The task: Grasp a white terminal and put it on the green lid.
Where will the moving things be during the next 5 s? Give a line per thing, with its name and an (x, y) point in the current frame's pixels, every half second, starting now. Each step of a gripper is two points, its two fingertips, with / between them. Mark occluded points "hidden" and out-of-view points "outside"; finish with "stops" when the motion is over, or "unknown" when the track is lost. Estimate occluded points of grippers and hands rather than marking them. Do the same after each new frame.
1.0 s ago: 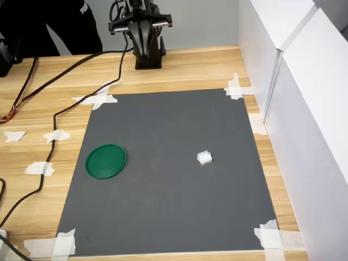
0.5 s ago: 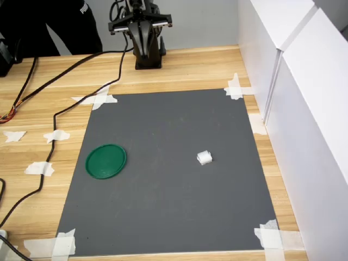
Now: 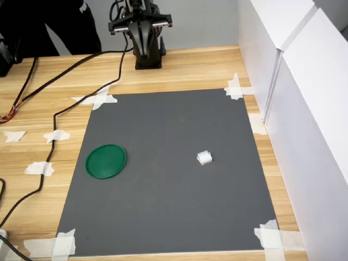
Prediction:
gripper: (146, 59)/(146, 59) (148, 59)/(148, 59) (151, 51)/(151, 51) (176, 46)/(174, 46) (202, 70)/(184, 88) (230, 81)/(212, 107) (222, 116)/(206, 142) (222, 128)/(210, 153) (214, 138)/(202, 162) (210, 144)/(198, 169) (208, 151)/(200, 166)

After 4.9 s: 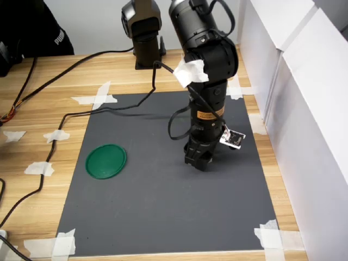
white terminal: (205, 158) (202, 151) (150, 136) (109, 133) (94, 144) (96, 151) (97, 158) (98, 160) stops
gripper: (209, 149)/(199, 168) (204, 144)/(196, 157) (156, 117)/(143, 131) (106, 129)/(87, 141) (101, 143)/(83, 152) (108, 148)/(93, 158) (113, 145)/(88, 163) (104, 117)/(92, 121) (135, 61)/(135, 61) (140, 42)/(140, 42) (141, 35)/(141, 35)

